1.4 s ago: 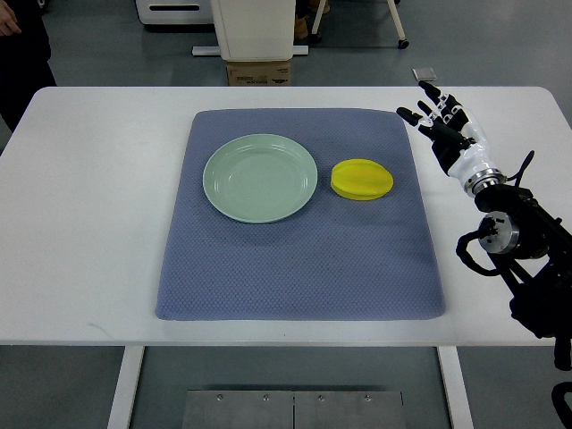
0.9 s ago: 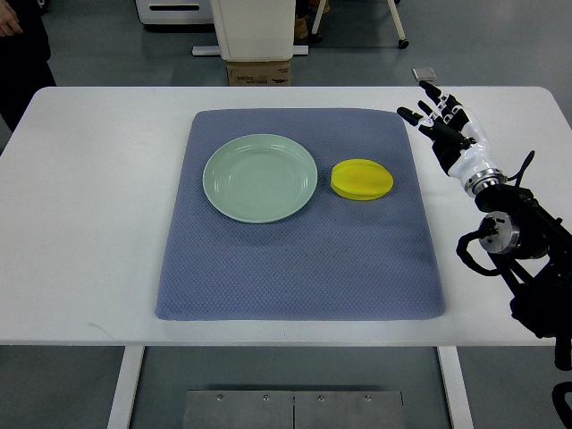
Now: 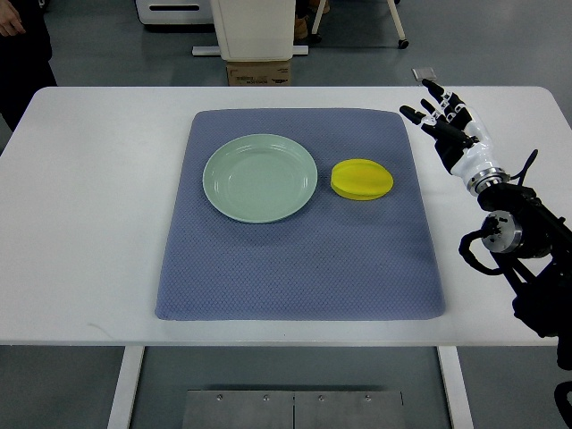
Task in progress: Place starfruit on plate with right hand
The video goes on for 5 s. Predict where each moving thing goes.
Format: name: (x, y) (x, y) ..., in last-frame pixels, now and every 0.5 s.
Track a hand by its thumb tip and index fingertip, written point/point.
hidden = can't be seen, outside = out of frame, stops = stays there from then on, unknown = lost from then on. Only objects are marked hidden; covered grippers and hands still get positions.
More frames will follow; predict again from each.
right robot hand: (401, 108)/(423, 80) (400, 114)/(421, 85) (399, 120)/(419, 90) (390, 119)/(408, 84) (360, 134)/(360, 81) (355, 169)/(340, 120) (364, 184)/(344, 138) (370, 196)/(347, 153) (364, 199)/(342, 156) (358, 199)/(338, 159) (354, 197)/(337, 162)

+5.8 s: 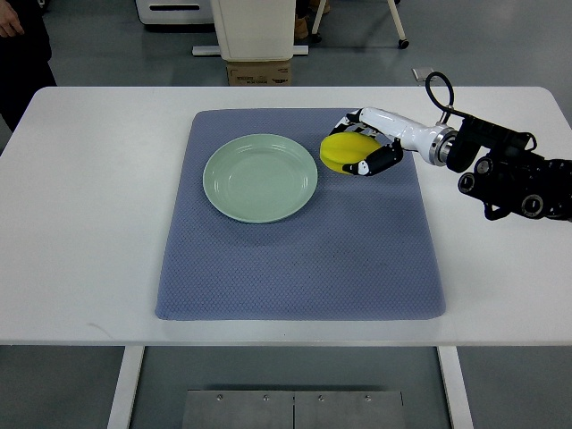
yellow starfruit: (352, 153) (304, 122) (232, 137) (251, 157) (265, 172) (270, 180) (272, 186) (274, 190) stops
right robot hand: (343, 168)/(329, 136) (296, 138)/(280, 104) (227, 155)/(207, 118) (244, 173)/(228, 138) (257, 187)/(243, 154) (261, 195)/(248, 163) (263, 203)/(247, 163) (265, 211)/(244, 161) (253, 193)/(231, 142) (317, 141)/(314, 89) (358, 117)/(373, 76)

